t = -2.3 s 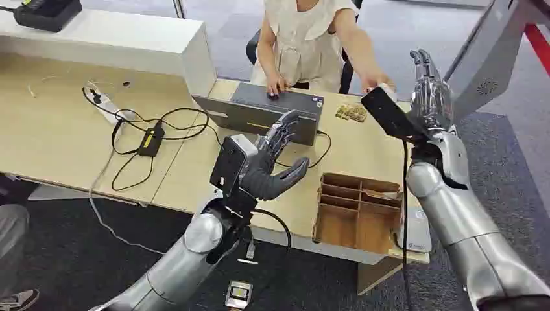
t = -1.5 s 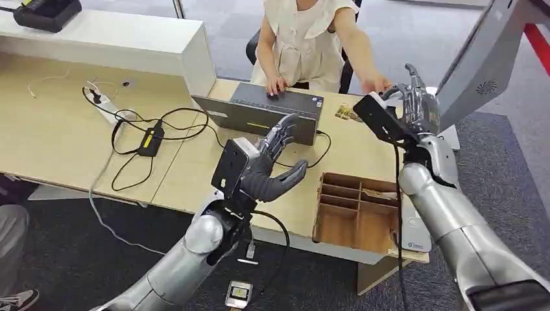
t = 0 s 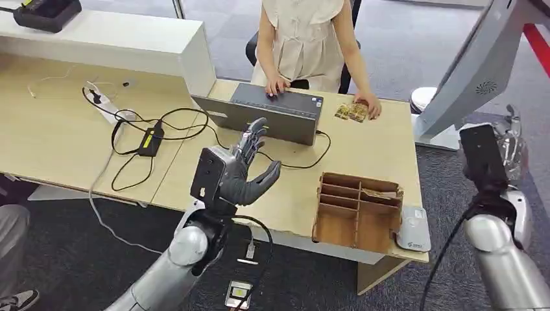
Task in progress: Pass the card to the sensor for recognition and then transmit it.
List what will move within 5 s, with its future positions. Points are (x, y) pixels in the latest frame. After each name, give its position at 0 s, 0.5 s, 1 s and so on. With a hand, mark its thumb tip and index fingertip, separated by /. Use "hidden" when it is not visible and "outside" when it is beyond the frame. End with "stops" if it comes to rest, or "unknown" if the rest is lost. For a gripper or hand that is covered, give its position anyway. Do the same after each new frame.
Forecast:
white printed card: hidden (444, 170) (431, 187) hidden hidden hidden hidden hidden hidden hidden hidden
left robot hand: (278, 162)/(264, 119) (284, 162)/(271, 118) (287, 163)/(276, 119) (285, 166)/(274, 123) (282, 167)/(271, 123) (282, 168)/(271, 126) (281, 169)/(270, 127) (280, 170)/(269, 128) (280, 172)/(270, 129) (282, 173)/(272, 130) (283, 176)/(274, 132)
right robot hand: (472, 146)/(481, 129) (452, 173)/(464, 160) (438, 189)/(448, 176) (431, 201)/(440, 189) (424, 211)/(434, 199) (417, 216)/(427, 206) (412, 219)/(421, 209) (408, 222)/(415, 211) (404, 224)/(412, 213) (404, 225)/(413, 214) (415, 213)/(425, 202)

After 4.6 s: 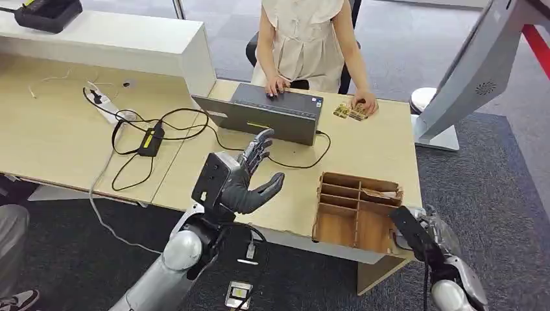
white printed card: hidden hidden hidden hidden hidden hidden hidden (393, 76) (376, 93) (360, 111) (360, 111)
left robot hand: (282, 174)/(272, 131) (284, 176)/(275, 132) (280, 172)/(270, 129) (297, 173)/(291, 126) (306, 174)/(301, 125) (308, 174)/(303, 126) (307, 172)/(301, 125) (307, 175)/(301, 128) (292, 168)/(282, 123) (277, 162)/(264, 118) (276, 161)/(263, 117)
right robot hand: (404, 225)/(413, 214) (418, 210)/(428, 198) (426, 181)/(437, 166) (429, 119)/(438, 101) (415, 94)/(421, 79) (389, 95)/(391, 83) (385, 99)/(385, 87) (376, 108)/(405, 57) (377, 142)/(399, 91) (378, 176)/(394, 125) (368, 183)/(383, 136)
human hand on the right: (352, 107)/(362, 112) (352, 107)/(362, 112) (363, 79)/(370, 84) (388, 67)/(397, 86) (394, 67)/(403, 85) (388, 75)/(394, 82) (383, 85)/(389, 89) (393, 70)/(402, 75) (375, 86)/(387, 92) (357, 101)/(372, 110) (356, 102)/(370, 109)

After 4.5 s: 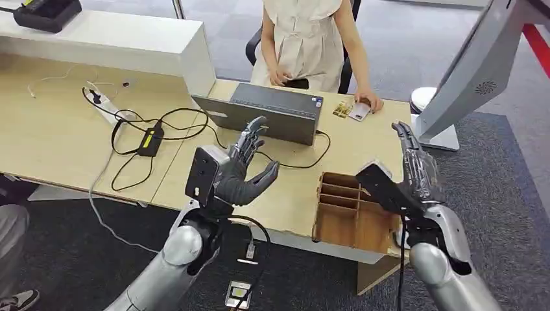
right robot hand: (378, 176)/(394, 125) (368, 183)/(383, 136) (359, 190)/(373, 148) (349, 198)/(363, 160) (359, 201)/(376, 163) (371, 207)/(387, 167) (372, 208)/(388, 170) (372, 207)/(386, 169) (371, 205)/(386, 168) (370, 203)/(385, 166) (373, 202)/(382, 179)
human hand on the left: (290, 77)/(285, 85) (285, 78)/(280, 85) (280, 79)/(274, 85) (274, 80)/(269, 85) (278, 79)/(273, 85) (289, 80)/(285, 86) (279, 82)/(275, 87) (273, 83)/(268, 88) stops

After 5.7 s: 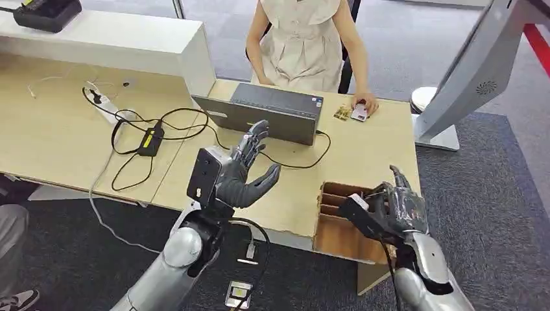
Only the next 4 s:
gold patterned card: (377, 196) (400, 157) hidden hidden hidden hidden (382, 99) hidden (358, 109)
left robot hand: (278, 166)/(266, 121) (280, 166)/(269, 121) (292, 167)/(283, 121) (304, 169)/(298, 121) (307, 169)/(302, 122) (309, 169)/(303, 123) (308, 168)/(301, 123) (299, 167)/(289, 123) (288, 168)/(276, 125)
right robot hand: (374, 202)/(376, 191) (401, 162)/(403, 149) (401, 137)/(403, 123) (400, 111)/(403, 98) (394, 106)/(397, 90) (386, 106)/(389, 88) (376, 104)/(389, 75) (373, 96)/(409, 60) (381, 88)/(428, 62)
human hand on the right: (353, 107)/(366, 109) (351, 105)/(367, 111) (367, 99)/(374, 119) (383, 94)/(382, 126) (382, 94)/(383, 119) (378, 96)/(383, 109) (371, 93)/(379, 99) (363, 95)/(371, 101) (359, 105)/(369, 110)

